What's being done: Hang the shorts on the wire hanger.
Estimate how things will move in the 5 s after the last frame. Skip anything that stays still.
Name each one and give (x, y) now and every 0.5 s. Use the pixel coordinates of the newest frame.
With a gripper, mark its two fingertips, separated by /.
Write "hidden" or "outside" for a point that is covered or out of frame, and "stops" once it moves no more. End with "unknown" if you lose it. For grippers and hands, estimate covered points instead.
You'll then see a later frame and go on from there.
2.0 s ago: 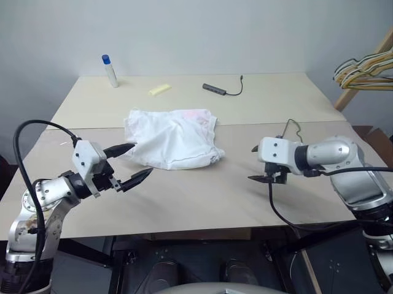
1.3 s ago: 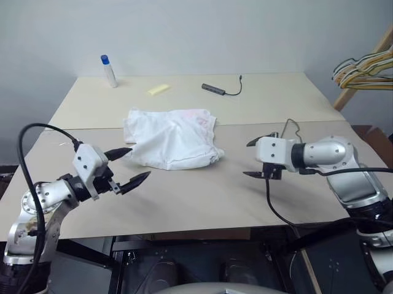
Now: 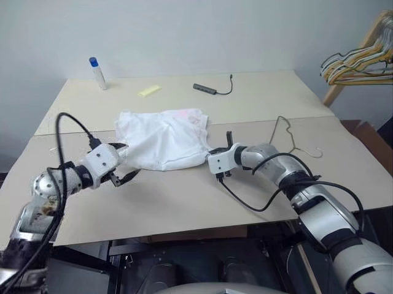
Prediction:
white shorts: (163, 140) (163, 140) (163, 140) (168, 155) (174, 174) (170, 180) (168, 183) (165, 186) (164, 187) (160, 188) (160, 188)
left gripper: (127, 145)/(141, 170) (128, 148)/(134, 168) (127, 157)/(130, 161) (139, 187)/(142, 192) (156, 225)/(159, 231) (148, 227)/(149, 244) (148, 202)/(150, 233) (159, 158)/(168, 186) (162, 159)/(170, 188) (166, 157)/(173, 186) (168, 156)/(176, 185)
right gripper: (208, 152)/(209, 156) (210, 154)/(211, 156) (211, 153)/(211, 156) (221, 166)/(221, 168) (233, 184)/(234, 186) (233, 181)/(238, 194) (236, 169)/(242, 192) (255, 145)/(247, 153) (272, 151)/(266, 160) (273, 141)/(265, 150) (273, 151)/(269, 155)

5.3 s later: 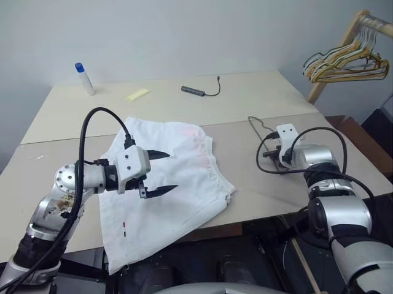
green wire hanger: (280, 142) (242, 103) (192, 92) (176, 100) (166, 94) (155, 85) (150, 80) (157, 83) (166, 86) (182, 94) (211, 120)
left gripper: (170, 156)/(178, 185) (172, 127)/(185, 136) (174, 93)/(179, 95) (168, 95)/(170, 96) (158, 88)/(160, 89) (142, 80)/(144, 82) (131, 76)/(132, 78) (139, 79)/(141, 82) (152, 89)/(154, 95) (170, 114)/(175, 125) (167, 130)/(174, 145)
right gripper: (273, 156)/(271, 159) (249, 128)/(247, 130) (210, 128)/(209, 130) (200, 132)/(198, 135) (209, 123)/(199, 141) (214, 131)/(204, 153) (207, 153)/(206, 166) (197, 157)/(196, 168) (195, 157)/(194, 163) (201, 156)/(200, 159) (226, 171)/(225, 174)

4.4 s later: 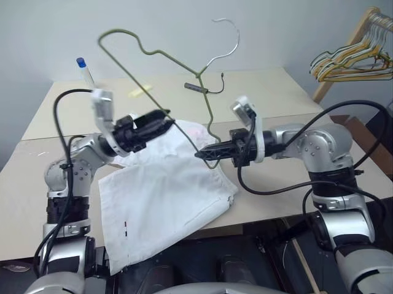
white shorts: (160, 188) (162, 187) (164, 186) (165, 186) (165, 185) (165, 185) (164, 182) (162, 176) (161, 179) (158, 180) (156, 181)
green wire hanger: (176, 88) (205, 115) (235, 142) (255, 165) (244, 161) (234, 155) (224, 142) (213, 124) (207, 128) (199, 130) (195, 128)
left gripper: (170, 110)/(175, 121) (167, 127)/(174, 141) (164, 144)/(173, 162) (162, 158)/(173, 178) (161, 159)/(173, 179) (161, 160)/(173, 180) (160, 155)/(171, 176) (158, 146)/(169, 168) (159, 146)/(171, 167) (153, 129)/(166, 152) (127, 67)/(142, 98)
right gripper: (196, 153)/(195, 156) (221, 168)/(220, 171) (246, 183)/(246, 186) (266, 197)/(265, 200) (260, 192)/(259, 195) (251, 184)/(250, 187) (240, 174)/(240, 176) (229, 159)/(228, 161) (225, 162)/(225, 165) (223, 162)/(223, 165) (225, 152)/(224, 154)

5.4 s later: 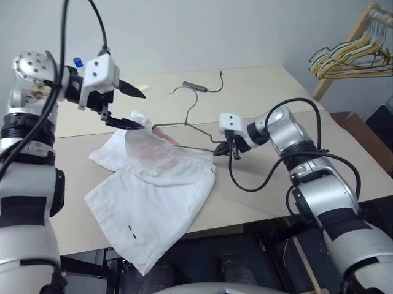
white shorts: (152, 184) (151, 185) (150, 184) (148, 183) (147, 180) (147, 178) (151, 176) (172, 168) (179, 166) (182, 166) (183, 166)
green wire hanger: (182, 132) (181, 132) (181, 131) (178, 116) (176, 101) (174, 93) (173, 96) (170, 108) (172, 110) (172, 112) (172, 117)
left gripper: (146, 97)/(145, 127) (151, 120)/(149, 144) (149, 132)/(151, 135) (148, 119)/(149, 122) (145, 108)/(146, 110) (143, 102)/(145, 104) (142, 104)/(144, 106) (140, 113)/(141, 116) (142, 116)/(144, 118) (143, 118)/(144, 121) (143, 121)/(145, 124)
right gripper: (214, 153)/(213, 154) (212, 153)/(211, 155) (211, 151)/(211, 153) (241, 111)/(234, 126) (236, 129)/(230, 136) (211, 154)/(209, 156) (206, 156)/(205, 158) (234, 138)/(233, 140) (241, 132)/(240, 135) (244, 131)/(243, 133) (244, 128)/(243, 130)

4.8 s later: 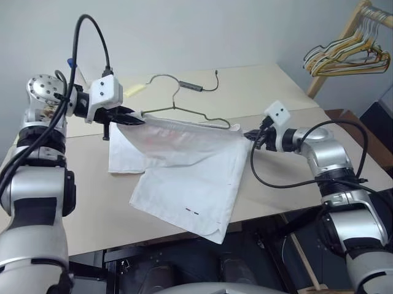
white shorts: (182, 168) (185, 164) (188, 158) (190, 156) (189, 157) (189, 159) (193, 159) (210, 158) (227, 156) (272, 149) (328, 140)
green wire hanger: (173, 116) (172, 118) (172, 111) (172, 113) (173, 115) (175, 118) (183, 117) (220, 112) (257, 106) (324, 106) (388, 110)
left gripper: (144, 121)/(146, 123) (142, 122)/(143, 124) (142, 117)/(144, 119) (143, 118)/(144, 121) (144, 120)/(145, 122) (146, 122)/(147, 124) (145, 118)/(148, 123) (142, 96)/(151, 112) (140, 73)/(154, 102) (144, 67)/(159, 101) (146, 67)/(162, 104)
right gripper: (244, 134)/(244, 135) (242, 120)/(242, 122) (225, 108)/(224, 110) (215, 105)/(214, 108) (216, 110)/(210, 129) (206, 113)/(202, 129) (209, 123)/(208, 126) (240, 123)/(238, 126) (270, 124)/(269, 127) (314, 115)/(312, 117) (363, 108)/(362, 110)

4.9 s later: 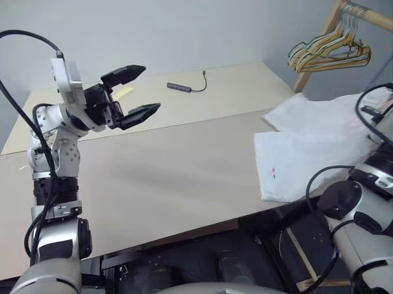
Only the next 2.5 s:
white shorts: (321, 142) (357, 131) (357, 137) (359, 140) stops
left gripper: (146, 67)/(161, 104) (147, 67)/(164, 102) (152, 80)/(166, 116) (154, 81)/(168, 118) (155, 87)/(169, 123) (147, 97)/(161, 129)
right gripper: (363, 108)/(362, 110) outside outside outside outside (382, 38)/(392, 53)

